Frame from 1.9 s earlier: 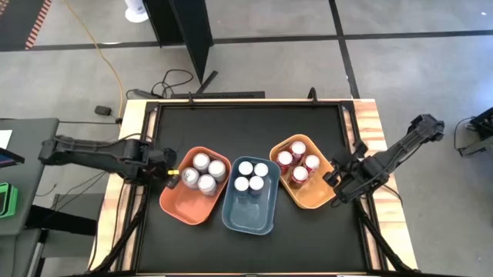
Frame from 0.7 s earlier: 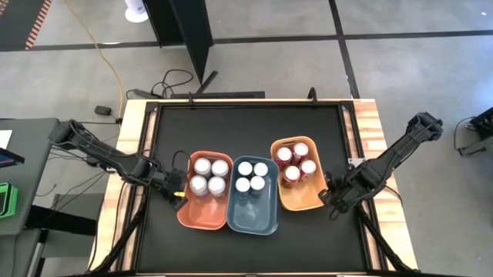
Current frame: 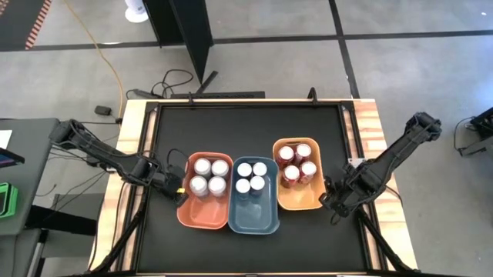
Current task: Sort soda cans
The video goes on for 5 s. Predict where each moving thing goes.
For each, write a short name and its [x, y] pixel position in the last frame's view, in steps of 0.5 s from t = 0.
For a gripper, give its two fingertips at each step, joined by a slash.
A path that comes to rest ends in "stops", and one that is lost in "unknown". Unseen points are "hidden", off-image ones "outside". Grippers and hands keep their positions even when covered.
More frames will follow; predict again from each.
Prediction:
blue plastic tray of slim cans: [253, 195] [253, 195] [253, 195] [253, 195] [254, 194] [255, 188] [257, 182] stops
yellow-orange plastic tray of red cans: [299, 174] [300, 174] [300, 174] [300, 174] [302, 172] [304, 168] [306, 164] stops
robot's left gripper: [183, 199]/[183, 199] [181, 196]/[181, 196] [183, 193]/[183, 193] [186, 193]/[186, 193] [186, 193]/[186, 193] [187, 193]/[187, 193] [190, 193]/[190, 193] [189, 190]/[189, 190] stops
robot's right gripper: [322, 184]/[322, 184] [310, 179]/[310, 179] [288, 226]/[288, 226] [272, 243]/[272, 243] [268, 232]/[268, 232] [267, 221]/[267, 221] [273, 215]/[273, 215] [274, 221]/[274, 221] [289, 223]/[289, 223] [300, 186]/[300, 186] [316, 178]/[316, 178]

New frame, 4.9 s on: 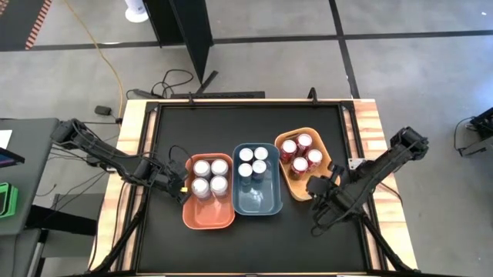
yellow-orange plastic tray of red cans: [307, 164] [307, 164] [307, 165] [308, 170] [310, 174] stops
robot's right gripper: [315, 177]/[315, 177] [318, 181]/[318, 181] [315, 193]/[315, 193] [306, 205]/[306, 205] [301, 198]/[301, 198] [316, 189]/[316, 189] [336, 196]/[336, 196] [337, 196]/[337, 196] [341, 199]/[341, 199] [346, 208]/[346, 208] [348, 196]/[348, 196]

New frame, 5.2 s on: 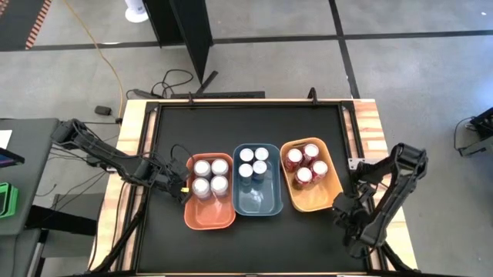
robot's left gripper: [192, 186]/[192, 186] [192, 186]/[192, 186] [191, 186]/[191, 186] [188, 183]/[188, 183] [181, 184]/[181, 184] [186, 176]/[186, 176] [194, 168]/[194, 168] [201, 162]/[201, 162] [196, 159]/[196, 159] [193, 161]/[193, 161] [194, 165]/[194, 165]
robot's right gripper: [346, 193]/[346, 193] [332, 200]/[332, 200] [321, 208]/[321, 208] [318, 212]/[318, 212] [321, 232]/[321, 232] [305, 238]/[305, 238] [261, 203]/[261, 203] [293, 168]/[293, 168] [314, 165]/[314, 165] [314, 168]/[314, 168] [310, 171]/[310, 171]

